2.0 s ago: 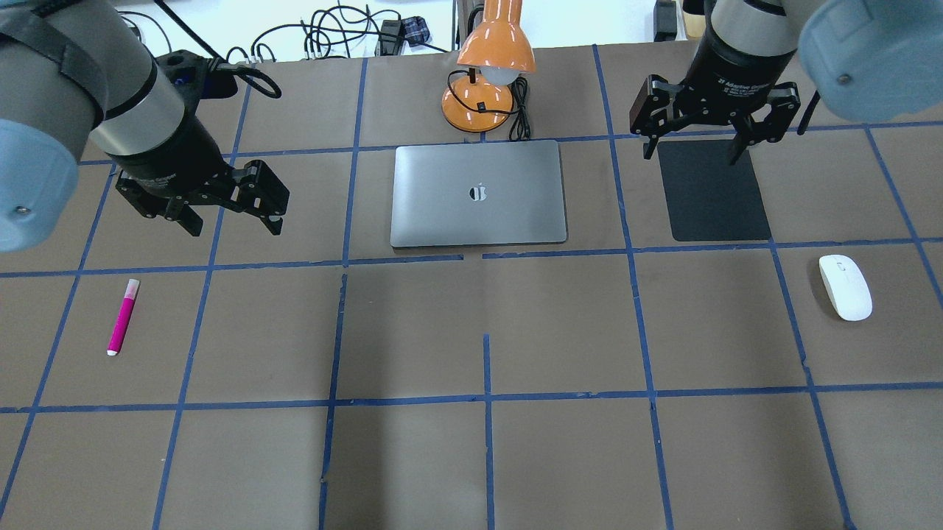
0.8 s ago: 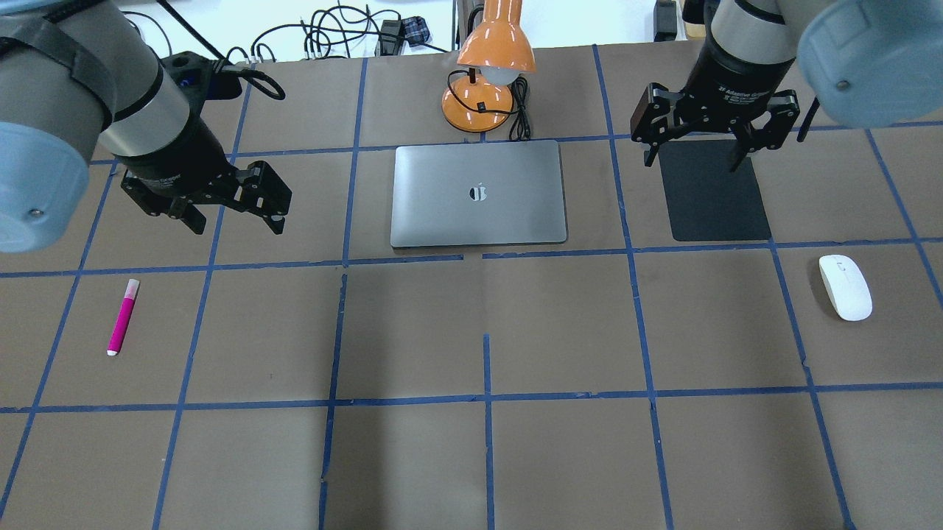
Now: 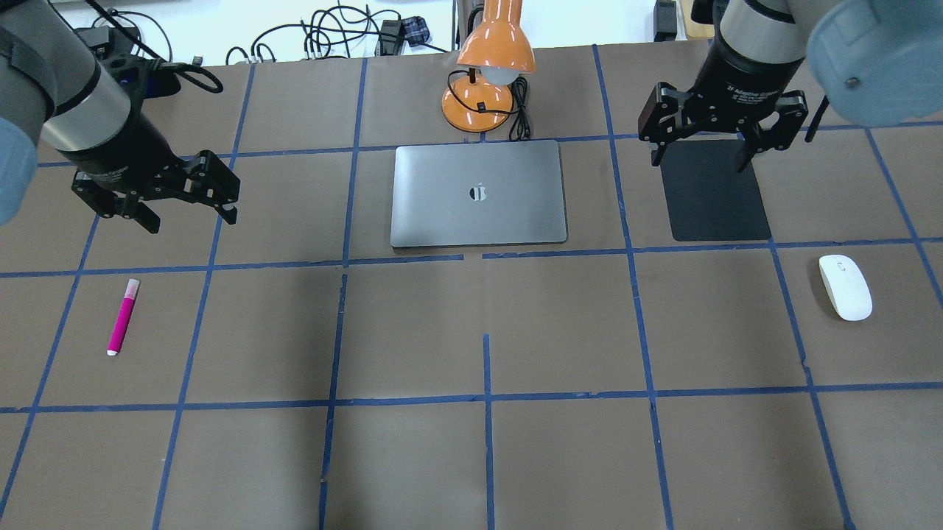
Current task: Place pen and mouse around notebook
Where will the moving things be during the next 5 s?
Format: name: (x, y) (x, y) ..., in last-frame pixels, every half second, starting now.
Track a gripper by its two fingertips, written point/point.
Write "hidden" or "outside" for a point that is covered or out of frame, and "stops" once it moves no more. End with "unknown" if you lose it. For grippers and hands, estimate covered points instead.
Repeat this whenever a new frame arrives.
pink pen: (122, 317) (122, 317) (122, 317) (122, 317) (122, 317) (122, 317) (122, 317) (122, 317) (118, 317) (114, 257) (183, 237)
white computer mouse: (846, 287) (846, 287) (846, 287) (846, 287) (846, 287) (846, 287) (847, 287) (847, 287) (840, 265) (744, 174) (723, 167)
robot's left gripper: (157, 228)/(227, 219) (114, 233)/(180, 225) (81, 256)/(140, 248) (80, 283)/(132, 281) (96, 301)/(144, 302) (106, 305)/(149, 307) (113, 312)/(140, 313) (115, 316)/(133, 316) (113, 310)/(122, 310) (103, 258)/(113, 256) (175, 222)/(184, 218)
robot's right gripper: (659, 160)/(735, 167) (678, 165)/(754, 172) (745, 184)/(817, 188) (805, 227)/(869, 230) (823, 273)/(881, 274) (817, 283)/(874, 283) (817, 283)/(872, 281) (824, 282)/(860, 280) (802, 232)/(838, 230) (721, 162)/(755, 161) (691, 161)/(724, 160)

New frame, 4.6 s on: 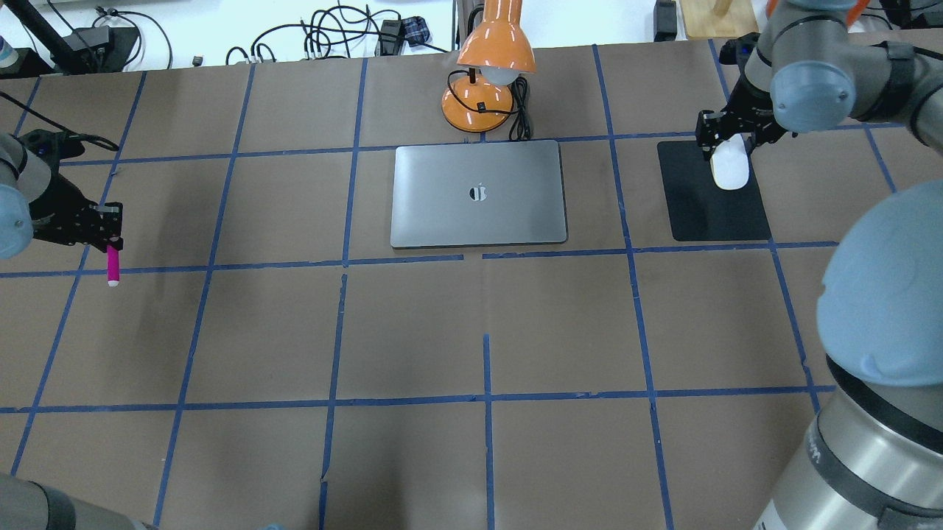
pink pen: (113, 247) (196, 235) (278, 223) (347, 231) (417, 254) (455, 276) (474, 288) (485, 294) stops
white computer mouse: (728, 159) (722, 168) (716, 177) (715, 183) stops
robot's left gripper: (110, 249)/(120, 247) (188, 219)/(198, 215) (274, 221)/(282, 216) (341, 234)/(348, 227) (410, 255)/(415, 247) (452, 282)/(455, 274) (470, 294)/(472, 285) (481, 301)/(482, 293) (482, 301)/(483, 293) (480, 308)/(484, 279) (443, 287)/(466, 241)
robot's right gripper: (710, 157)/(744, 156) (692, 163)/(724, 161) (695, 176)/(727, 174) (695, 181)/(728, 180) (691, 172)/(741, 171) (689, 162)/(741, 160) (662, 158)/(717, 156) (648, 141)/(709, 140) (662, 138)/(738, 138) (641, 144)/(719, 140) (636, 132)/(712, 129)

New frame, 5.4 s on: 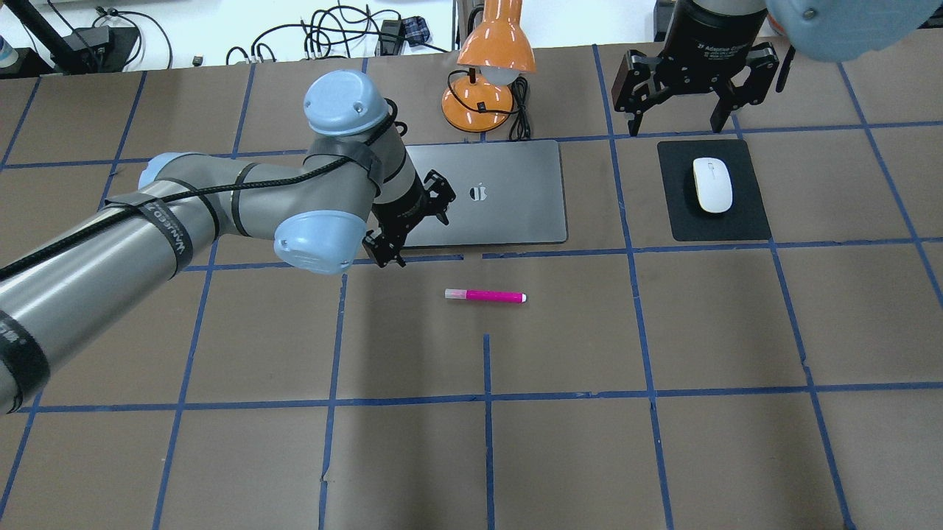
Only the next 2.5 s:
robot's left gripper: (403, 263)/(442, 225) (342, 231)/(397, 213) (242, 209)/(303, 200) (193, 206)/(264, 199) (183, 209)/(256, 203) (183, 210)/(256, 204)
robot's right gripper: (635, 131)/(711, 128) (641, 128)/(717, 126) (650, 129)/(727, 127) (641, 130)/(717, 130) (661, 118)/(740, 112) (640, 113)/(716, 109)

